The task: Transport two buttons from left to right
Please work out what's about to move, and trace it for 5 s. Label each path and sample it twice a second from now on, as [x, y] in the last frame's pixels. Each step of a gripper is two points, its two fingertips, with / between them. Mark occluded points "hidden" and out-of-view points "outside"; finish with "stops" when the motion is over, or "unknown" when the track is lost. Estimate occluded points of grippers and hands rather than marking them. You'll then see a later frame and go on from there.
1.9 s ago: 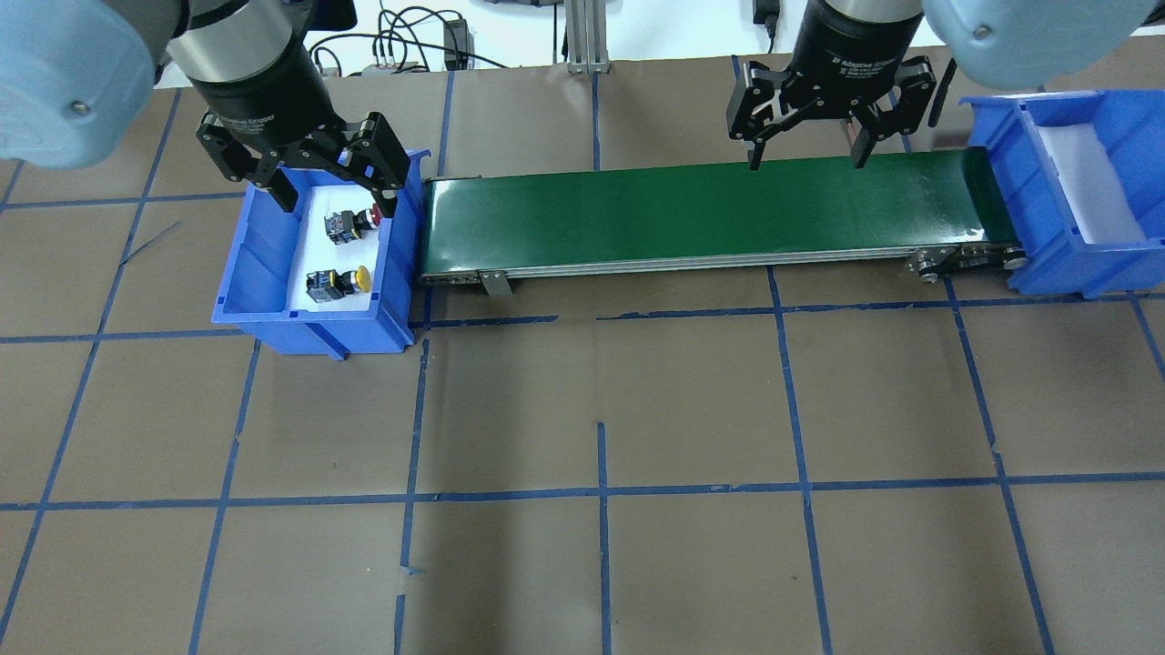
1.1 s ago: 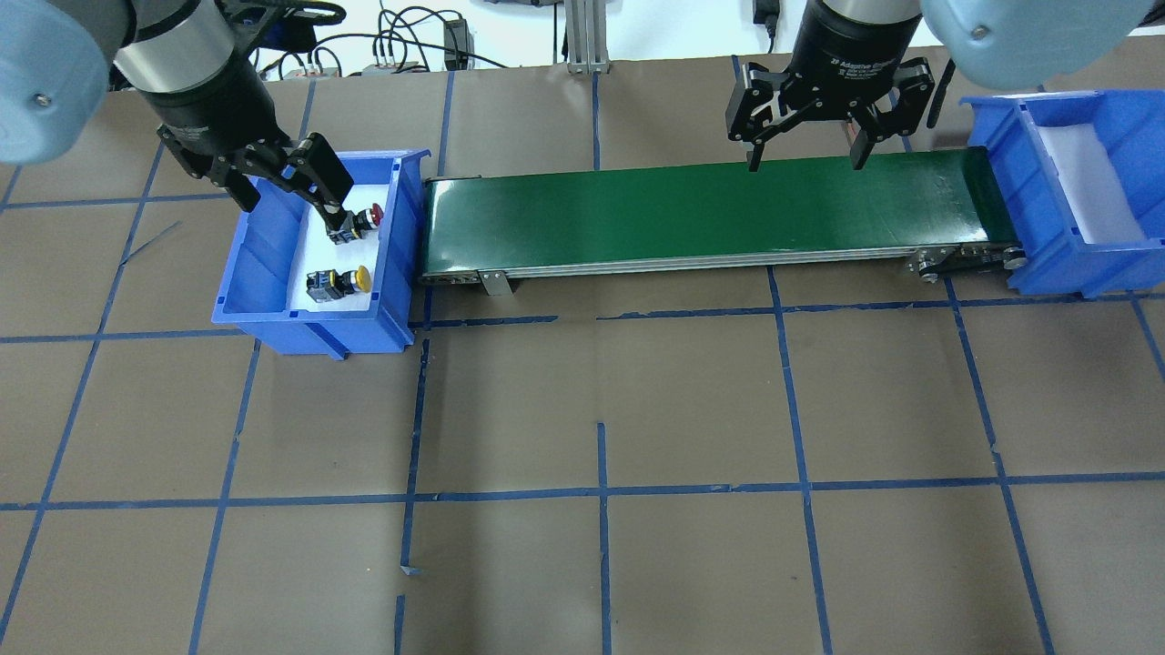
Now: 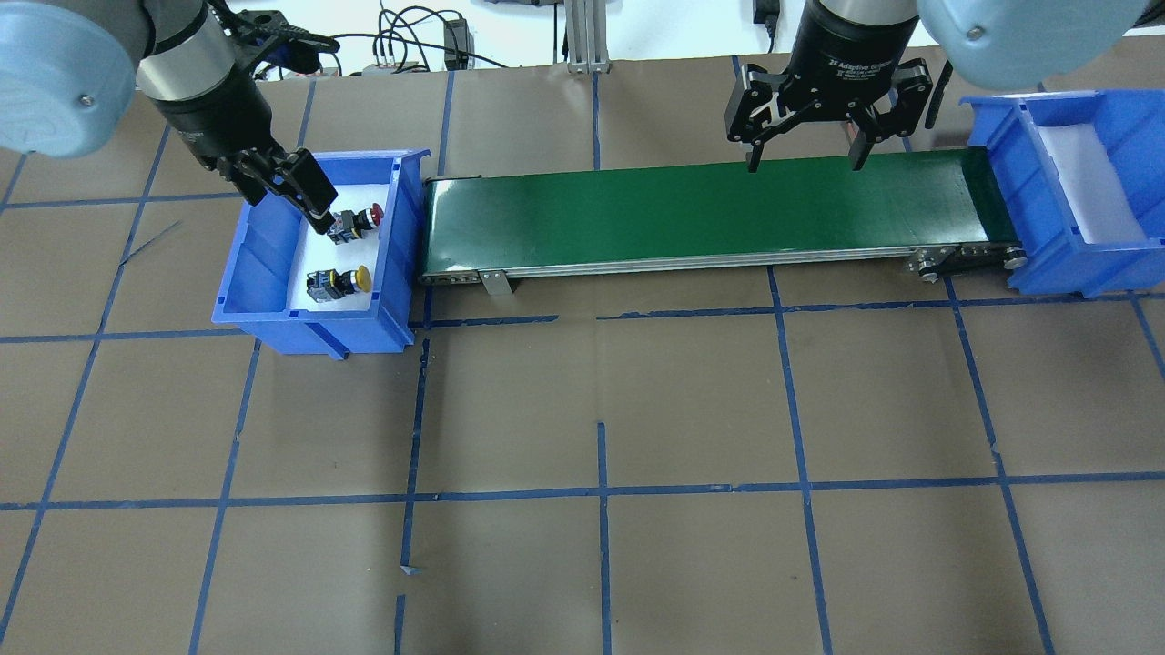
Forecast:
yellow push button: [337, 284] [337, 284] [337, 284] [337, 284] [337, 284] [337, 284] [336, 282] [326, 252] [325, 207] [387, 212] [450, 218]
robot's left gripper: [263, 194]/[321, 223] [267, 178]/[309, 219] [272, 186]/[289, 234] [306, 217]/[307, 264] [328, 239]/[326, 283] [335, 267]/[333, 309] [337, 281]/[336, 311] [320, 250]/[323, 266] [304, 200]/[320, 212] [400, 187]/[423, 189] [475, 206]/[498, 207]

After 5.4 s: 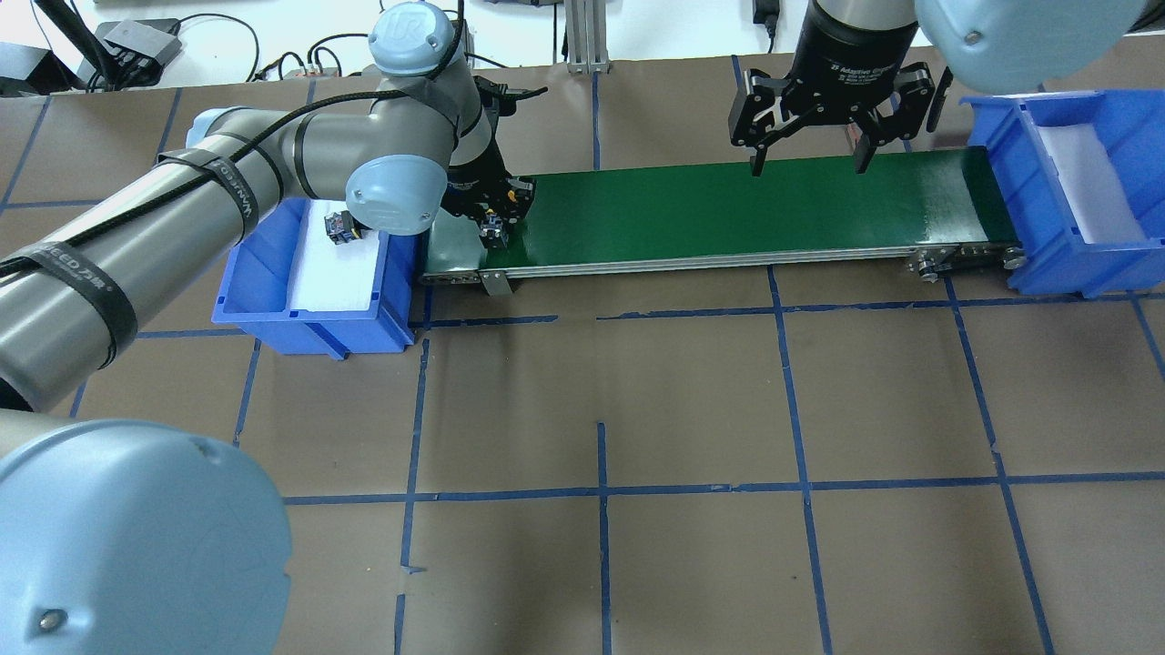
yellow push button: [497, 222] [505, 222] [516, 221] [524, 220] [535, 219] [545, 219] [551, 218] [564, 217] [573, 217] [582, 215] [593, 215]
red push button: [353, 222] [353, 222] [353, 222] [353, 222] [353, 222] [353, 222] [353, 222] [339, 188] [340, 140] [391, 135] [429, 171]
robot's left gripper: [486, 224]/[509, 225] [468, 209]/[521, 211] [368, 160]/[435, 167] [299, 146]/[349, 180] [309, 175]/[333, 220] [326, 203]/[341, 247] [331, 214]/[342, 243] [318, 192]/[330, 211] [310, 149]/[332, 167] [374, 157]/[403, 168] [432, 193]/[463, 196]

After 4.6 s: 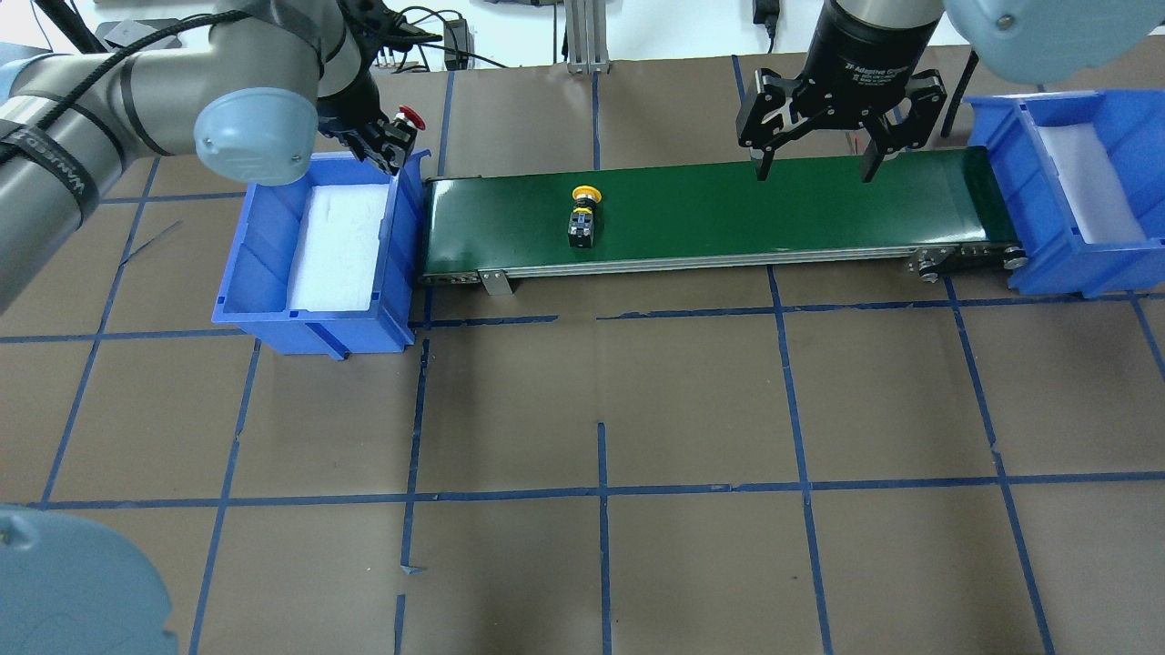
yellow push button: [582, 215] [594, 215] [605, 215] [615, 214] [624, 213] [632, 213] [640, 212] [649, 212] [657, 211] [666, 211] [677, 210]
red push button: [397, 135] [433, 175] [467, 213] [478, 216] [487, 217] [495, 215] [504, 213] [512, 212] [521, 211] [530, 211] [539, 210]
robot's left gripper: [382, 159]/[411, 169] [436, 198]/[466, 199] [449, 225]/[478, 223] [453, 231]/[492, 229] [398, 216]/[476, 214] [341, 237]/[430, 235] [307, 242]/[397, 236] [310, 231]/[400, 221] [292, 243]/[386, 231] [284, 248]/[379, 235] [271, 240]/[364, 225]

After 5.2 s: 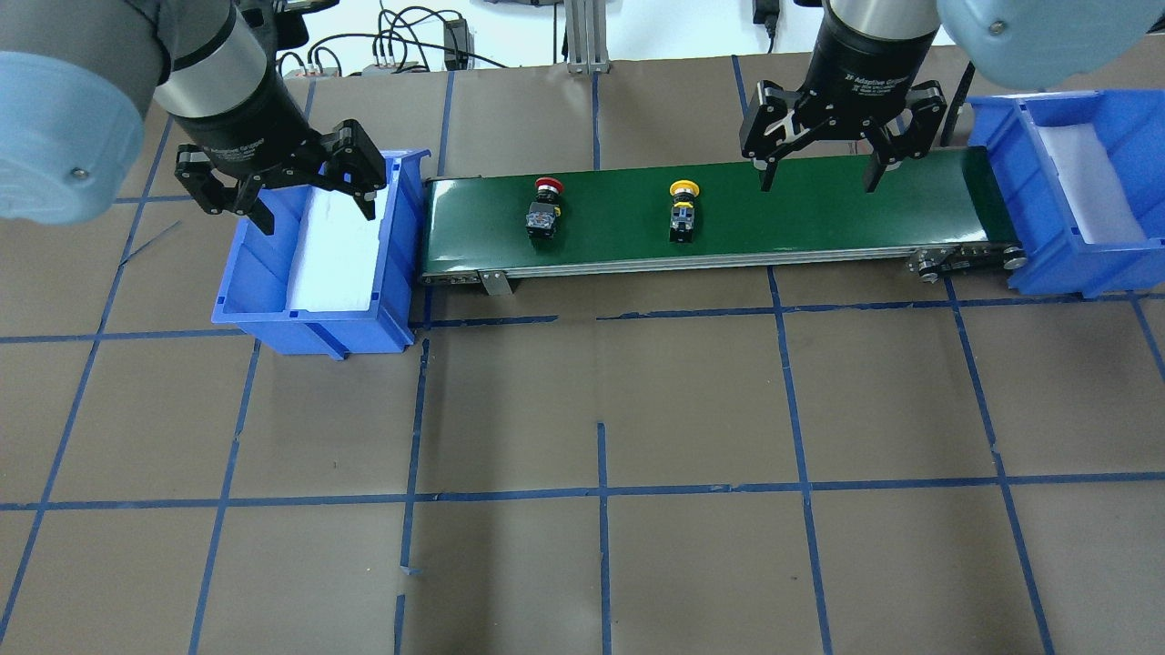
yellow push button: [683, 209] [691, 209] [700, 208] [710, 207] [718, 207] [728, 207] [737, 207] [746, 206] [755, 206] [765, 206] [775, 206]
red push button: [544, 209] [551, 209] [561, 208] [571, 207] [579, 206] [587, 206] [597, 205] [606, 204] [614, 204] [624, 204] [632, 202]
robot's right gripper: [768, 186]/[862, 187] [770, 185]/[864, 187] [771, 186]/[865, 187] [771, 185]/[864, 186] [771, 185]/[865, 186] [771, 184]/[865, 185] [775, 174]/[866, 176] [779, 162]/[852, 166] [720, 194]/[786, 193] [743, 211]/[806, 212] [751, 217]/[796, 218]

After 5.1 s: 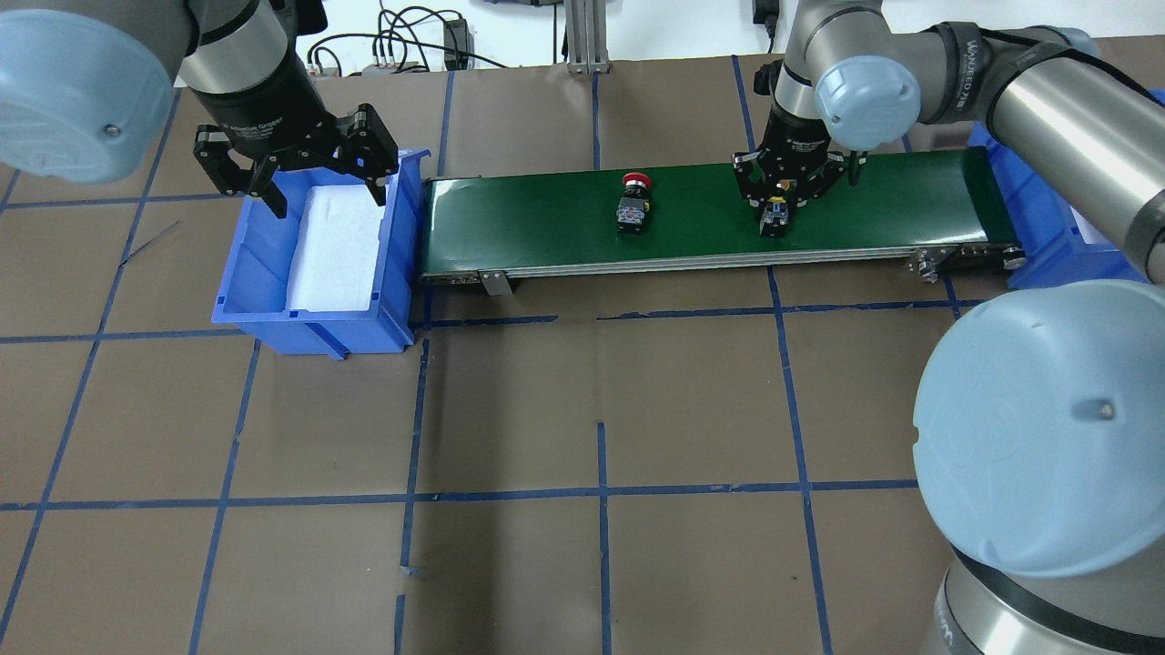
yellow push button: [777, 206] [812, 160] [943, 131] [1066, 129] [1099, 146] [1102, 169] [1101, 189] [1074, 197] stops
red push button: [633, 202] [643, 202] [651, 201] [659, 200] [666, 200] [675, 200] [684, 200] [691, 199] [700, 198] [709, 198] [719, 198]
robot's right gripper: [753, 214]/[794, 215] [780, 165]/[803, 164] [917, 131]/[943, 128] [1054, 131]/[1080, 127] [1084, 159]/[1109, 157] [1095, 177]/[1119, 175] [1085, 196]/[1107, 195] [1083, 191]/[1118, 189] [1021, 144]/[1087, 137] [861, 130]/[929, 117] [732, 170]/[799, 158]

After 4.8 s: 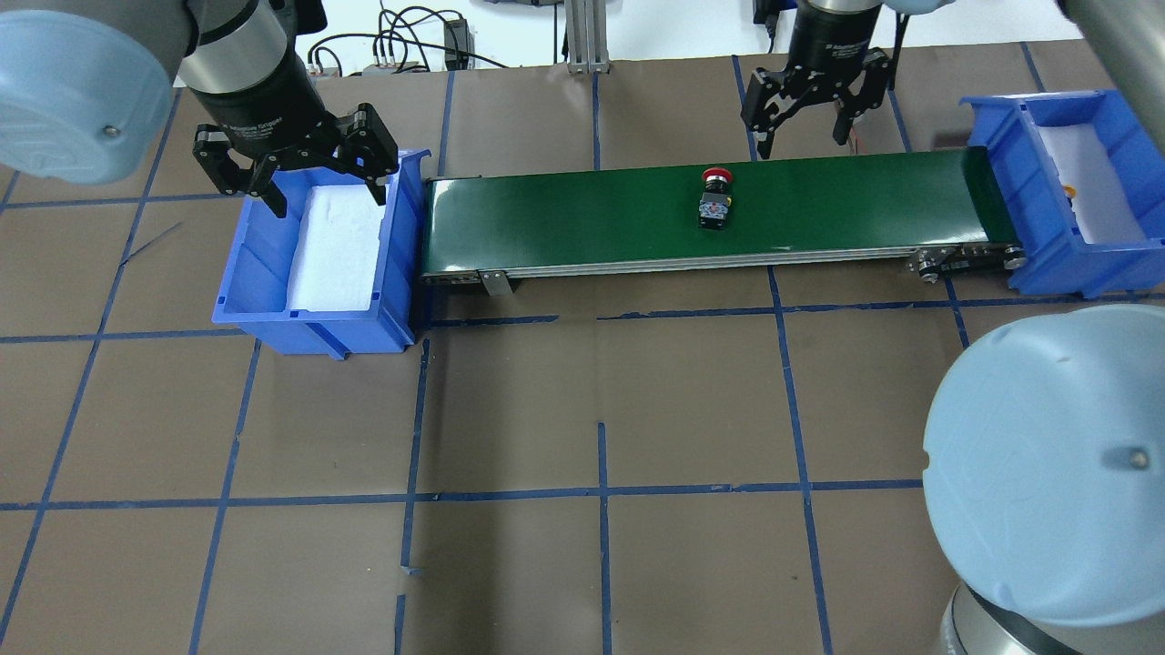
red push button: [715, 198] [725, 198] [735, 196] [746, 193] [797, 135] [950, 83] [1036, 108] [1092, 132] [1098, 155] [1080, 159] [1076, 160]
robot's right gripper: [763, 157]/[833, 144] [703, 193]/[769, 186] [708, 213]/[770, 209] [727, 215]/[758, 213] [770, 150]/[800, 146] [931, 102]/[963, 96] [1044, 127]/[1077, 125] [1077, 148]/[1108, 147] [1081, 170]/[1110, 170] [1062, 178]/[1090, 177] [1060, 177]/[1088, 176]

